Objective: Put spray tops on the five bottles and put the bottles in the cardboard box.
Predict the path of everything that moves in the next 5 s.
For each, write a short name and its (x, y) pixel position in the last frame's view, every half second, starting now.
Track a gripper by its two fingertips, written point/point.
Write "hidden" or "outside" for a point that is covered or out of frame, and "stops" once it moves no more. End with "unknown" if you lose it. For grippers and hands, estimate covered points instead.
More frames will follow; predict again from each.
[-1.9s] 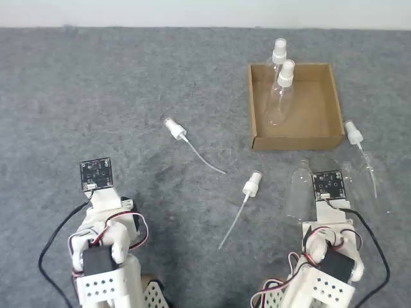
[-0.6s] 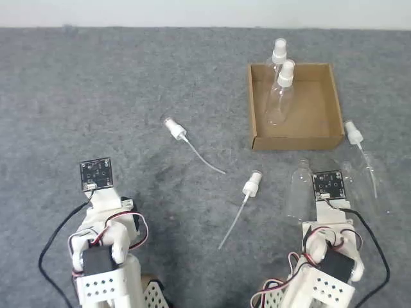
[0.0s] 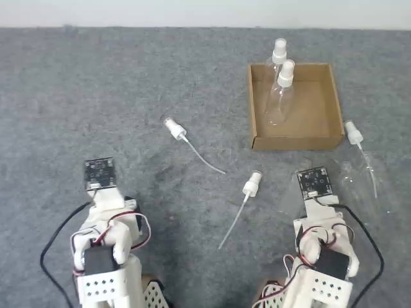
clear plastic bottle: (376, 185) (376, 185) hidden hidden hidden hidden hidden (409, 194) stops
white spray top with tube: (360, 148) (360, 148) (360, 148) (362, 147) (364, 146) (366, 145) stops
left gripper: (116, 209)/(123, 208) (132, 209)/(139, 209) (132, 209)/(139, 209) (132, 209)/(139, 209) (132, 209)/(139, 209) (133, 208)/(140, 209) (132, 200)/(141, 201) (111, 159)/(127, 157) (130, 142)/(151, 143) (150, 135)/(173, 136) (157, 133)/(175, 131)
right gripper: (306, 217)/(314, 216) (313, 194)/(340, 187) (350, 157)/(380, 152) (357, 170)/(387, 167) (367, 182)/(396, 180) (395, 196)/(410, 187) outside outside outside outside outside

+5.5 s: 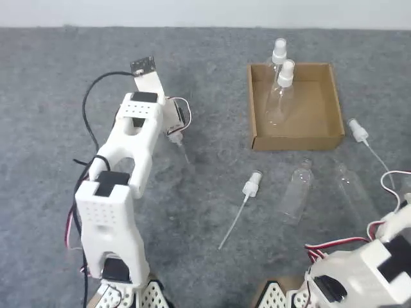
white spray top with tube: (177, 139) (165, 142) (154, 146) (144, 139) (136, 119) (128, 99) (122, 79) (137, 75) (147, 84) (180, 123) (184, 134)
clear plastic bottle: (409, 194) (409, 185) (410, 176) (383, 171) (318, 172) (252, 173) (207, 178) (202, 183) (203, 182) (205, 174) (201, 167)
left gripper: (164, 131)/(178, 125) (154, 126)/(168, 123) (145, 122)/(159, 121) (134, 109)/(149, 109) (122, 84)/(139, 83) (109, 59)/(130, 56) (97, 37)/(121, 32) (113, 34)/(137, 28) (126, 43)/(149, 38) (166, 90)/(188, 89) (161, 106)/(185, 106)
right gripper: outside outside outside outside outside outside (184, 181)/(209, 155) (176, 187)/(200, 159) (178, 184)/(203, 157) (184, 178)/(210, 151) (181, 169)/(208, 148)

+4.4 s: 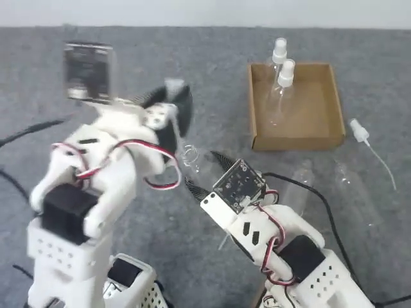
white spray top with tube: (180, 119) (181, 138) (194, 118) (195, 90) (172, 77) (168, 94) (194, 95) (278, 59) (332, 33) (326, 32) (324, 38)
clear plastic bottle: (207, 175) (199, 171) (210, 155) (209, 129) (189, 116) (187, 132) (209, 132) (279, 93) (324, 65) (315, 62) (311, 67)
left gripper: (166, 86)/(188, 85) (167, 107)/(188, 108) (139, 102)/(170, 101) (134, 117)/(171, 118) (160, 141)/(202, 158) (168, 143)/(212, 167) (167, 141)/(212, 160) (167, 142)/(212, 157) (168, 143)/(213, 158) stops
right gripper: (185, 179)/(211, 151) (179, 173)/(205, 151) (189, 151)/(218, 135) (188, 124)/(219, 111) (170, 117)/(200, 103) (168, 135)/(197, 120) (188, 132)/(218, 119) (262, 91)/(292, 86) (309, 59)/(339, 62) (304, 50)/(331, 56) (302, 51)/(328, 59)

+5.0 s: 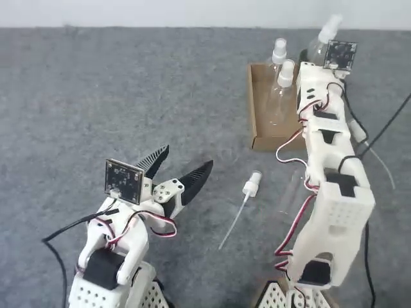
white spray top with tube: (324, 38) (322, 43) (319, 49) (318, 49) (318, 50) (320, 51) (326, 49) (330, 54) (335, 59) (338, 62) (339, 63)
clear plastic bottle: (311, 67) (308, 70) (307, 76) (306, 76) (307, 78) (309, 80) (311, 76) (310, 81) (309, 85) (308, 88) (307, 88)
right gripper: (302, 51)/(328, 59) (300, 54)/(325, 63) (298, 61)/(323, 69) (298, 61)/(322, 69) (297, 63)/(322, 71) (298, 64)/(325, 72) (301, 63)/(334, 74) (311, 59)/(339, 72) (322, 55)/(344, 70) (324, 55)/(345, 71) (316, 63)/(340, 78)

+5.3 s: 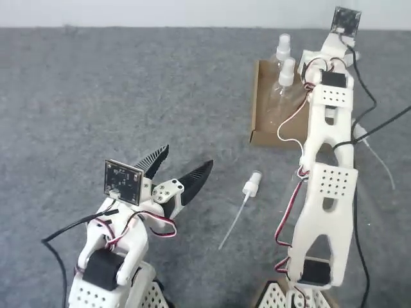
white spray top with tube: (340, 64) (340, 64) (341, 63) (341, 63) (341, 63) (341, 63) (341, 65) (341, 68) (343, 74) (341, 81) (331, 85)
clear plastic bottle: (307, 89) (307, 89) (306, 90) (306, 90) (306, 90) (306, 90) (304, 88) (301, 88) (301, 92) (298, 100) (289, 112)
brown cardboard box: (297, 106) (297, 106) (297, 106) (297, 106) (297, 106) (297, 106) (292, 106) (287, 106) (287, 109) (284, 117) (278, 128)
clear bottle with white spray top: (281, 94) (280, 95) (279, 96) (279, 97) (279, 97) (278, 97) (274, 95) (267, 93) (266, 96) (263, 105) (258, 120)
clear bottle with white spray top: (279, 69) (279, 69) (279, 69) (279, 69) (279, 69) (278, 68) (276, 67) (273, 65) (273, 68) (269, 77) (259, 91)
clear plastic bottle: (296, 192) (296, 192) (296, 192) (296, 192) (296, 192) (296, 192) (296, 192) (296, 192) (296, 192) (296, 198) (296, 209)
left gripper: (169, 145)/(213, 160) (168, 145)/(212, 159) (166, 144)/(210, 158) (161, 143)/(206, 155) (148, 139)/(194, 148) (148, 139)/(194, 148) (148, 139)/(194, 148) (148, 139)/(194, 148) (148, 139)/(194, 148) (150, 140)/(195, 149) (156, 141)/(198, 149)
right gripper: (312, 69)/(336, 83) (315, 69)/(337, 81) (318, 68)/(338, 80) (326, 71)/(344, 80) (336, 88)/(352, 95) (328, 106)/(344, 110) (327, 114)/(340, 116) (323, 121)/(335, 122) (320, 132)/(330, 132) (317, 140)/(328, 140) (316, 147)/(326, 147)

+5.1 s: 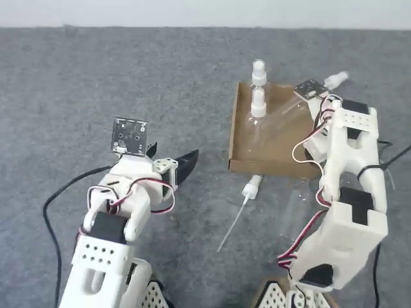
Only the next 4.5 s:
white spray top with tube: (329, 86) (330, 85) hidden hidden hidden hidden (332, 86) hidden hidden (312, 56)
clear plastic bottle: (287, 115) (288, 114) (289, 114) (290, 114) (290, 114) (290, 114) (290, 114) (290, 116) (301, 116) (311, 104)
right gripper: (316, 149)/(326, 149) (320, 125)/(336, 127) (302, 101)/(324, 110) (298, 98)/(318, 113) (299, 97)/(318, 113) (300, 95)/(319, 112) (295, 95)/(312, 113) (297, 103)/(308, 114) (305, 94)/(317, 102) (307, 79)/(322, 83)

